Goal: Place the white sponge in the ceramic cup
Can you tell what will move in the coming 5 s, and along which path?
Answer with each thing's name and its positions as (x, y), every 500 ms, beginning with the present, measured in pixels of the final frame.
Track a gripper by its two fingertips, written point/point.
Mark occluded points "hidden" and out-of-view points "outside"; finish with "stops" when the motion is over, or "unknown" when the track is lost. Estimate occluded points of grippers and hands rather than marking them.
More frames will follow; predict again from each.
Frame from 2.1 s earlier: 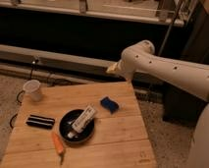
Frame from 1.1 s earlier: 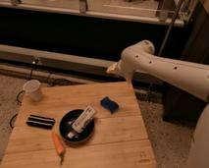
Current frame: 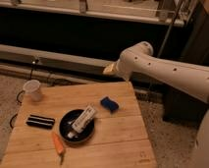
blue sponge: (109, 105) (109, 105) (109, 105) (109, 105) (109, 105) (109, 105) (109, 105) (109, 104) (110, 100) (110, 97) (104, 93)
robot's right gripper: (123, 80)/(102, 73) (121, 85)/(101, 85) (127, 87)/(107, 93) (123, 90)/(104, 98) (123, 90)/(104, 98) (115, 99)/(99, 110) (116, 100)/(104, 114) (116, 101)/(103, 114) (114, 105)/(106, 113) (112, 104)/(111, 105) (107, 92)/(106, 93)

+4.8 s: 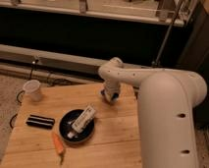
blue sponge: (110, 94) (96, 90) (82, 86) (67, 84) (56, 84) (50, 83) (44, 82) (40, 82) (36, 84) (33, 85) (36, 83)
robot's right gripper: (111, 97)/(110, 97) (100, 90)/(99, 90) (85, 90)/(84, 90) (70, 88)/(69, 88) (58, 89)/(57, 90) (55, 84)/(55, 86) (49, 83)/(48, 84) (46, 83)/(45, 84) (43, 85)/(42, 86) (42, 86)/(41, 87) (43, 87)/(42, 88)

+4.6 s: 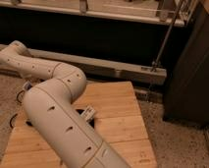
blue sponge: (33, 85) (36, 83) (40, 81) (38, 79) (33, 78) (28, 76) (28, 78) (26, 79) (27, 80) (29, 80) (33, 82)
robot's right gripper: (42, 86)/(42, 87) (42, 87)/(42, 88) (45, 83)/(44, 84) (47, 82)/(46, 83) (33, 78)/(33, 79) (31, 82)/(30, 83) (30, 83)/(29, 84) (29, 84)/(28, 85) (30, 84)/(29, 85) (32, 85)/(32, 85) (37, 85)/(37, 86)

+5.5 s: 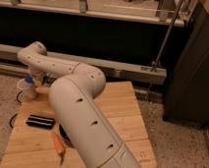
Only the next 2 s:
blue sponge: (36, 79) (35, 79) (33, 80) (31, 81) (29, 81)
robot's right gripper: (40, 83)/(40, 84) (41, 81)/(41, 82) (39, 82)/(38, 83) (37, 80)/(37, 81) (37, 80)/(36, 81)

